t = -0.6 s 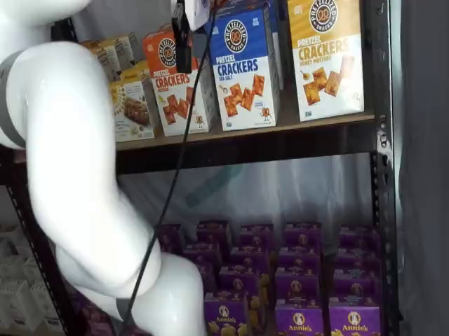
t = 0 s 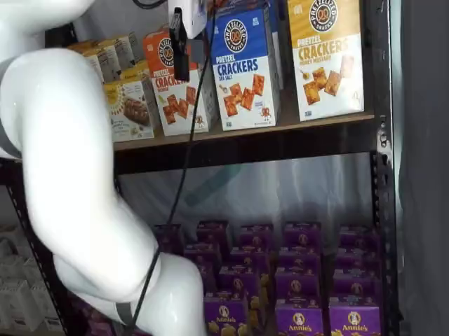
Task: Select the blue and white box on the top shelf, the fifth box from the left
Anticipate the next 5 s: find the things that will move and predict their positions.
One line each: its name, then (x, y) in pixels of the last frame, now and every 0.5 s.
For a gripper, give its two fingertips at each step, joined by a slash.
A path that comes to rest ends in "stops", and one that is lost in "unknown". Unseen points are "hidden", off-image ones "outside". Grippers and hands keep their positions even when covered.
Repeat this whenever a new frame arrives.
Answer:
gripper: (182, 81)/(196, 73) (187, 66)/(200, 59) (193, 50)/(205, 45) (199, 35)/(209, 31) (215, 36)/(224, 32) (220, 40)/(229, 35) (221, 37)/(230, 33) (225, 39)/(234, 35) (226, 44)/(233, 40) (225, 49)/(231, 44) (223, 50)/(229, 45)

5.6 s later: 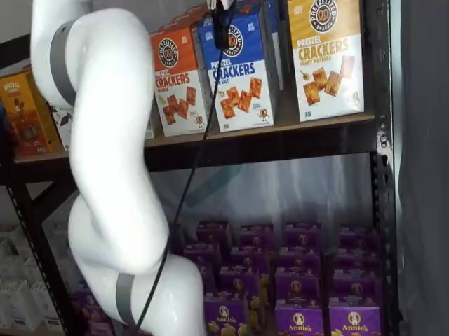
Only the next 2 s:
blue and white cracker box: (239, 69) (227, 69) (222, 76) (217, 85) (215, 97)
gripper: (222, 50)/(227, 45) (213, 45)/(218, 41) (206, 50)/(212, 46) (201, 59)/(207, 54) (197, 73)/(204, 68)

